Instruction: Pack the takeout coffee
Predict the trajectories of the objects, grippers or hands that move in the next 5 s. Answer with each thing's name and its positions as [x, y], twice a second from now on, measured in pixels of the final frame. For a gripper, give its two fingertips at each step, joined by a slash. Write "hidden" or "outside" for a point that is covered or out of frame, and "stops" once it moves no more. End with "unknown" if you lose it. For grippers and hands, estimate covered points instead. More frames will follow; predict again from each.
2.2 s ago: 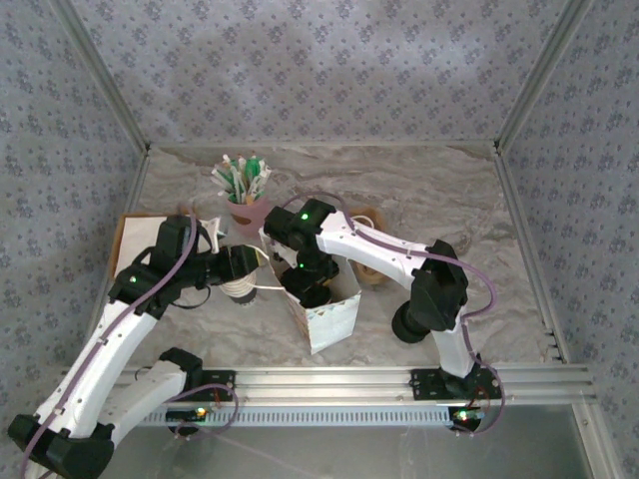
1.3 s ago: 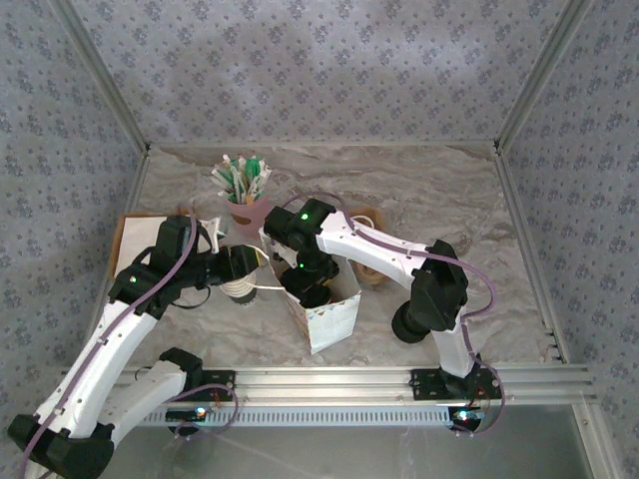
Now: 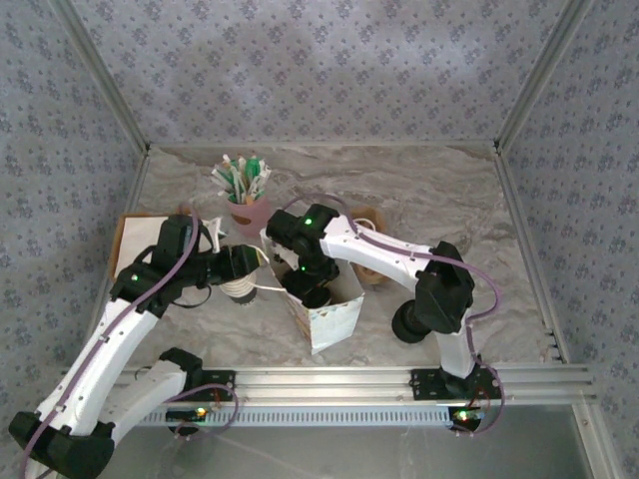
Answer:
black lidded coffee cup: [316, 299] [317, 300] [317, 300] [316, 300] [318, 302] [319, 305] [319, 308] [324, 313] stops
robot's left gripper: [245, 263]/[258, 258] [246, 264]/[259, 259] [246, 264]/[259, 259] [246, 264]/[259, 259] [246, 264]/[259, 259] [245, 263]/[259, 259] [241, 263]/[262, 255] [225, 254]/[253, 245] [211, 250]/[240, 240] [217, 245]/[245, 235] [255, 222]/[275, 214]
robot's right gripper: [300, 304]/[320, 288] [300, 307]/[322, 289] [299, 307]/[321, 289] [299, 307]/[321, 289] [299, 308]/[321, 289] [303, 313]/[324, 292] [301, 315]/[323, 295] [306, 318]/[329, 298] [309, 319]/[332, 300] stops

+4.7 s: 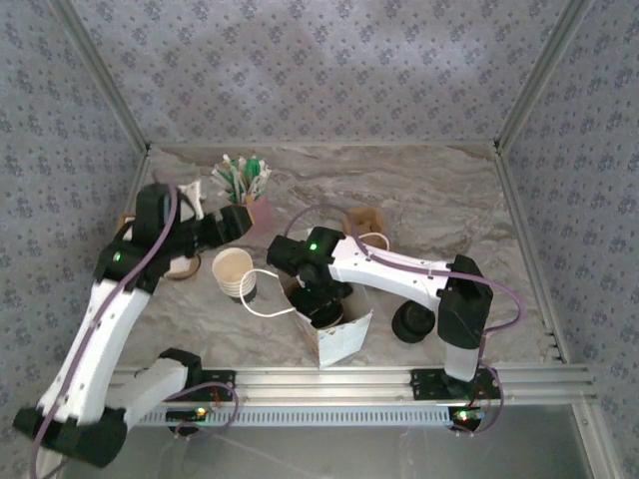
white paper bag: [326, 299] [326, 299] [326, 300] [332, 299] [338, 298] [337, 296] [335, 293] [333, 291] stops
black lidded coffee cup: [327, 316] [327, 316] [329, 317] [333, 314] [340, 312] [339, 309] [338, 306] [336, 303] [335, 301] stops
robot's left gripper: [227, 228]/[251, 218] [270, 225]/[289, 220] [284, 234]/[294, 232] [275, 239]/[279, 238] [265, 248]/[269, 247] [249, 252]/[260, 250] [263, 267]/[277, 266] stops
robot's right gripper: [309, 318]/[335, 300] [309, 318]/[335, 300] [310, 319]/[335, 301] [315, 316]/[340, 298] [320, 314]/[346, 296] [322, 312]/[347, 295] [321, 310]/[348, 295] [316, 301]/[342, 286] stops

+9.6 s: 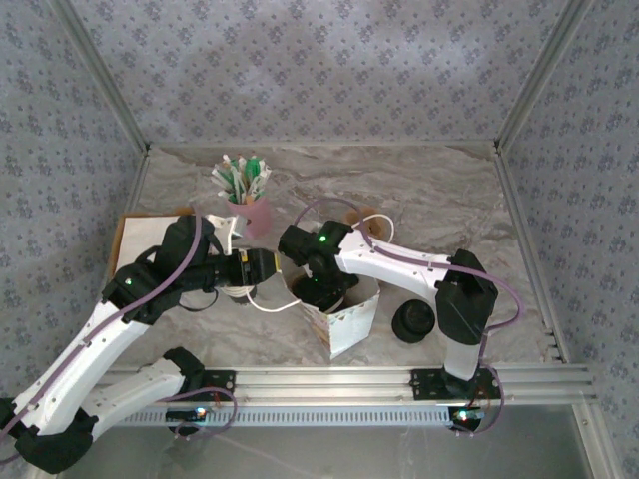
black lidded coffee cup: [330, 302] [331, 304] [332, 306] [333, 307] [334, 308] [336, 309] stops
robot's right gripper: [311, 309]/[341, 290] [312, 311]/[342, 292] [313, 314]/[344, 293] [315, 315]/[346, 294] [315, 316]/[347, 294] [314, 314]/[347, 292] [313, 309]/[346, 287] [313, 303]/[347, 280] [314, 301]/[349, 278] stops

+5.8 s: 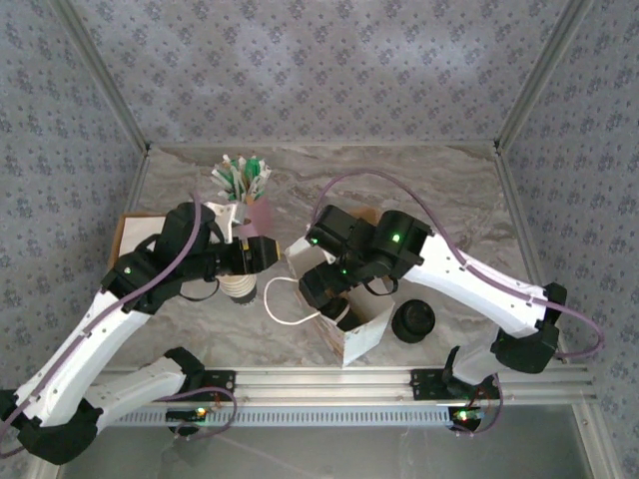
white wrapped straw: [230, 194] [230, 194] [230, 194] [230, 194] [230, 194] [230, 194] [230, 194] [224, 184] [218, 174] [221, 168] [258, 187]
robot's left gripper: [258, 252]/[278, 249] [252, 243]/[273, 240] [225, 215]/[259, 206] [204, 192]/[237, 176] [203, 191]/[223, 181] [216, 191]/[224, 187] [218, 197]/[226, 193] [222, 195]/[222, 195] [206, 177]/[206, 177] [190, 178]/[190, 178] [211, 197]/[211, 197]
robot's right gripper: [313, 292]/[348, 270] [313, 287]/[349, 265] [345, 234]/[377, 221] [408, 161]/[437, 172] [421, 171]/[433, 182] [416, 180]/[425, 188] [411, 181]/[420, 188] [408, 181]/[417, 189] [403, 181]/[413, 188] [406, 183]/[417, 190] [410, 188]/[421, 195]

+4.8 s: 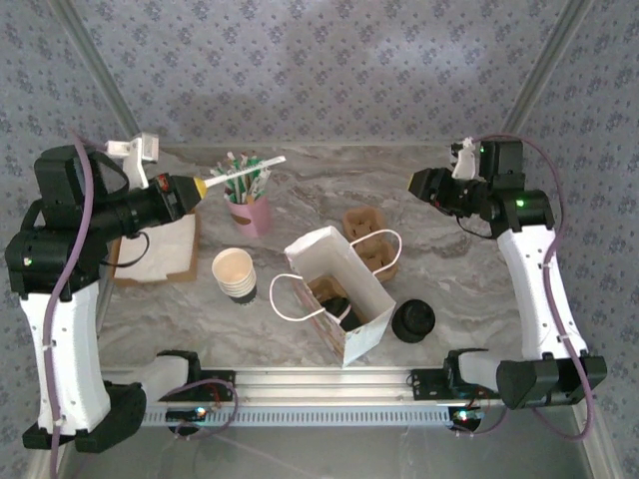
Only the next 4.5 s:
white wrapped straw: [244, 171] [279, 212] [289, 244] [297, 248] [320, 242] [331, 257] [324, 283] [324, 297] stops
robot's left gripper: [203, 187]/[203, 187] [229, 221]/[229, 221] [244, 245]/[244, 245] [264, 240]/[264, 240] [307, 236]/[307, 236] [326, 245]/[326, 245] [318, 239]/[339, 249] [261, 201]/[307, 212] [154, 241]/[193, 219] [151, 260]/[174, 237]
robot's right gripper: [409, 186]/[420, 193] [410, 190]/[421, 197] [409, 195]/[421, 202] [408, 199]/[419, 206] [407, 202]/[418, 209] [406, 205]/[416, 212] [404, 206]/[414, 213] [381, 195]/[397, 204] [335, 188]/[356, 194] [331, 194]/[353, 199]

